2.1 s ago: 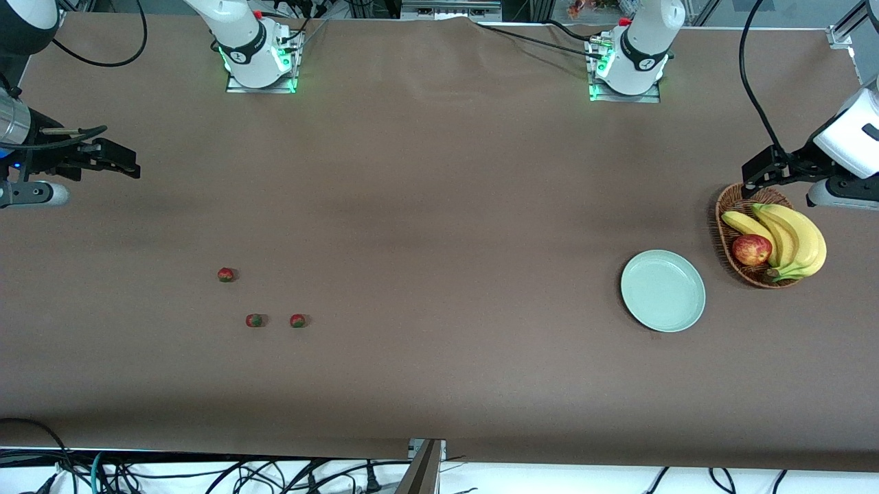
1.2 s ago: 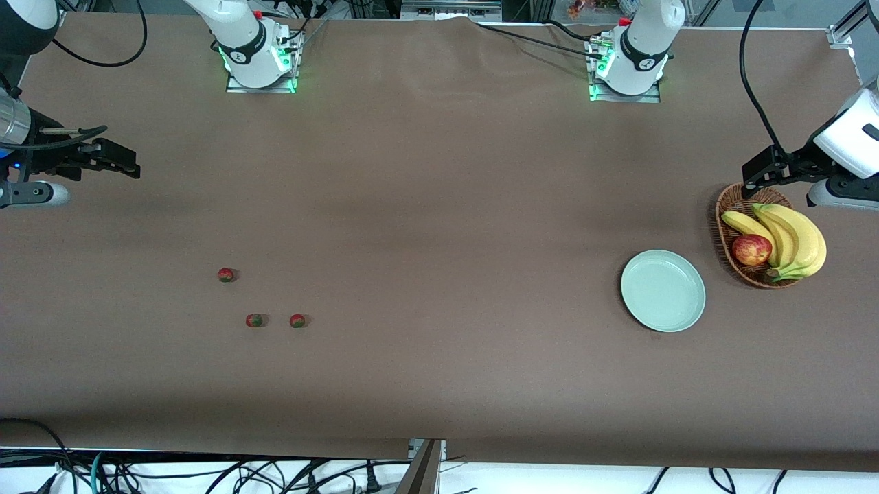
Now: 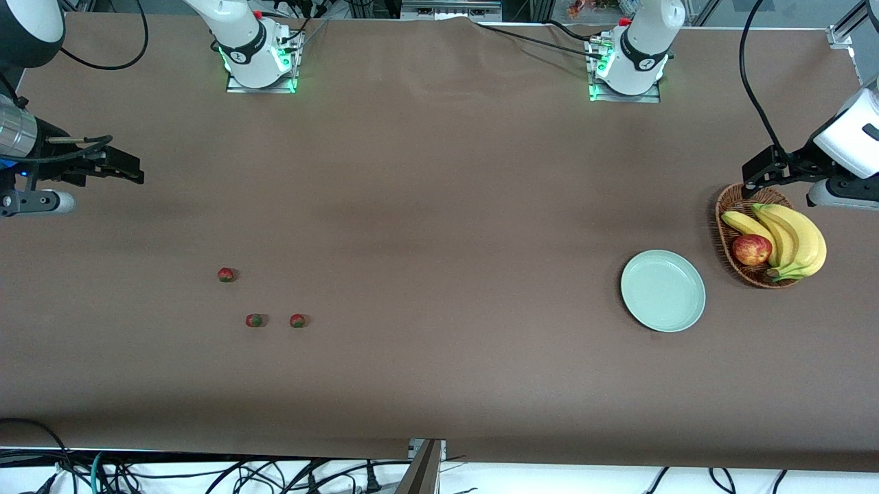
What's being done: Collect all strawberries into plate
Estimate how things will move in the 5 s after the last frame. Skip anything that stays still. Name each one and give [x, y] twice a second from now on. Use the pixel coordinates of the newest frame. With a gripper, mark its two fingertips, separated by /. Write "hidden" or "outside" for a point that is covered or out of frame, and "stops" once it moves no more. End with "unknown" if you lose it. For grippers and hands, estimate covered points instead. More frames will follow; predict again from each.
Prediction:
robot's right gripper: [86, 181]/[139, 179] [119, 229]/[167, 227] [174, 276]/[216, 272] [205, 304]/[243, 299] [222, 318]/[259, 312] [228, 322]/[265, 317] [233, 323]/[263, 318] [239, 323]/[259, 320] [243, 323]/[257, 320] [246, 328]/[260, 325] [308, 317]/[323, 315]

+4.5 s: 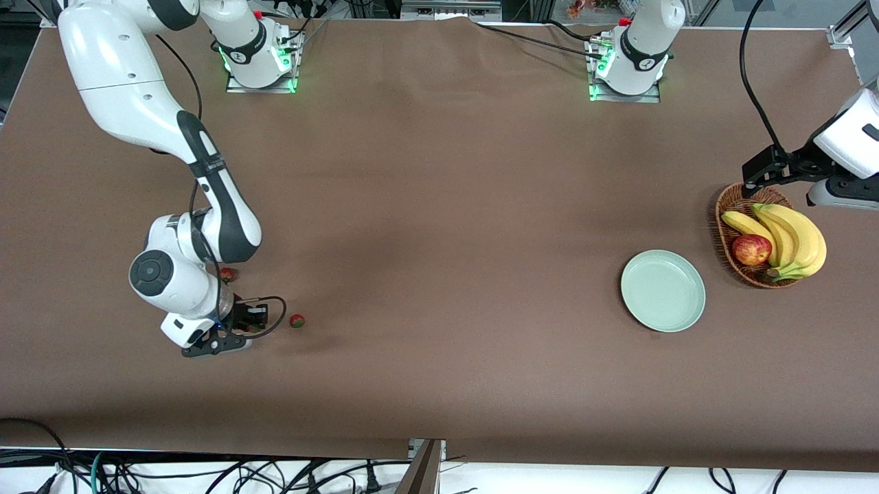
small red strawberry: hidden hidden hidden hidden [518, 232] [524, 231] [540, 244] stops
robot's left gripper: [745, 194]/[804, 200] [745, 194]/[804, 200] [745, 194]/[804, 200] [745, 194]/[804, 200] [745, 194]/[804, 200] [745, 194]/[804, 200] [745, 194]/[804, 200] [745, 194]/[804, 200] [720, 202]/[774, 209] [613, 231]/[656, 244] [549, 243]/[586, 253]
robot's right gripper: [246, 328]/[260, 325] [308, 317]/[322, 315] [405, 281]/[419, 283] [487, 251]/[500, 251] [519, 234]/[532, 233] [523, 232]/[537, 230] [509, 240]/[544, 236] [475, 270]/[512, 268] [406, 301]/[445, 297] [327, 323]/[367, 318] [264, 331]/[303, 326]

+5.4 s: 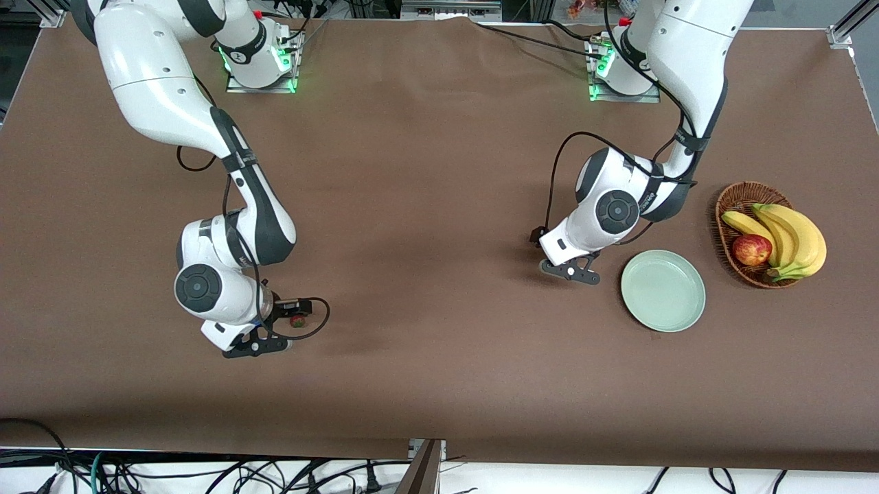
small red strawberry: hidden hidden hidden [227, 274] [227, 274] [227, 274] [229, 280] [288, 280] [410, 268] [499, 252] [527, 242]
robot's left gripper: [539, 244]/[573, 254] [537, 237]/[565, 246] [539, 240]/[553, 244] [586, 255]/[602, 258] [659, 269]/[674, 276] [662, 275]/[684, 289] [662, 281]/[695, 303] [666, 291]/[702, 312] [643, 290]/[682, 307] stops
robot's right gripper: [264, 318]/[302, 313] [270, 309]/[307, 304] [225, 303]/[262, 295] [198, 288]/[233, 279] [203, 276]/[237, 266] [210, 273]/[236, 265] [220, 270]/[230, 267] [255, 289]/[266, 286] [402, 269]/[414, 270] [502, 252]/[513, 251] [528, 239]/[538, 238]

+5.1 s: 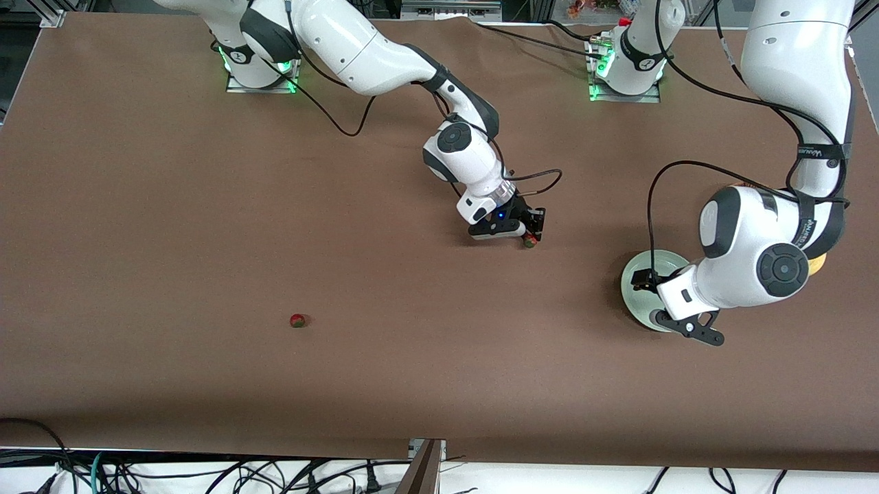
small red strawberry: [530, 240] [538, 258] hidden hidden hidden hidden hidden hidden [643, 281] hidden hidden
robot's left gripper: [637, 287]/[675, 301] [626, 275]/[664, 288] [600, 264]/[636, 272] [542, 254]/[579, 258] [530, 249]/[563, 253] [544, 254]/[557, 255] [608, 273]/[622, 276] [645, 272]/[660, 278] [630, 268]/[663, 284] [603, 266]/[639, 279] [579, 260]/[616, 268]
robot's right gripper: [528, 239]/[539, 238] [513, 253]/[539, 252] [453, 283]/[491, 284] [365, 308]/[404, 307] [280, 322]/[319, 318] [267, 315]/[305, 312] [275, 323]/[311, 319] [279, 323]/[311, 320] [288, 322]/[305, 321] [291, 322]/[303, 321] [308, 322]/[320, 320]

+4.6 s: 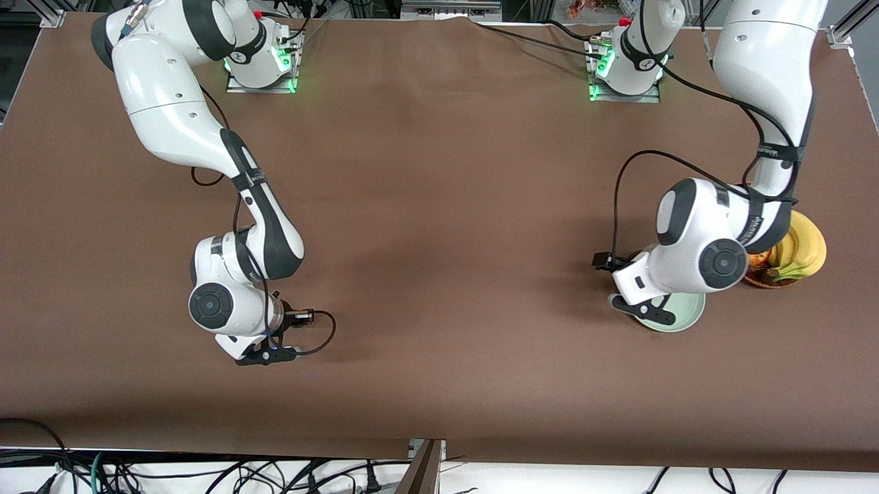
robot's left gripper: [597, 265]/[634, 277] [579, 260]/[617, 268] [580, 260]/[618, 268] [580, 260]/[618, 267] [580, 260]/[617, 267] [580, 260]/[617, 267] [580, 260]/[618, 267] [571, 259]/[609, 264] [535, 254]/[573, 252] [507, 257]/[544, 254] [519, 256]/[555, 255]
robot's right gripper: [291, 322]/[303, 321] [314, 321]/[327, 320] [358, 317]/[371, 316] [443, 301]/[455, 302] [512, 269]/[523, 267] [541, 242]/[552, 240] [529, 246]/[559, 239] [482, 270]/[520, 269] [375, 296]/[416, 290] [253, 308]/[295, 301] [150, 300]/[202, 293]

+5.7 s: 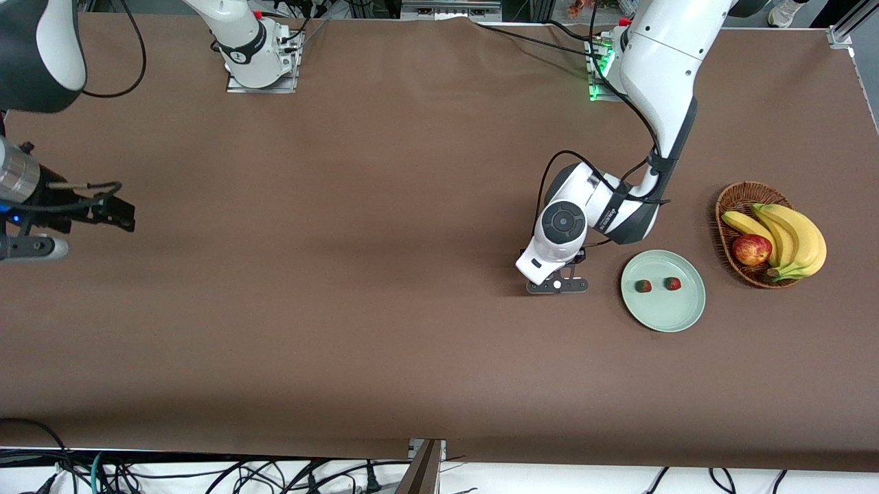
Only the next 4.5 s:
robot's left gripper: [535, 263]/[562, 262] [543, 263]/[555, 263] [574, 273]/[587, 274] [649, 286]/[662, 291] [664, 292]/[676, 299] [655, 288]/[679, 302] [650, 287]/[686, 307] [670, 284]/[711, 305] [711, 258]/[765, 279] [746, 217]/[808, 232]
robot's right gripper: [71, 228]/[130, 226] [66, 183]/[124, 183] [74, 176]/[129, 177] [82, 174]/[136, 176] stops

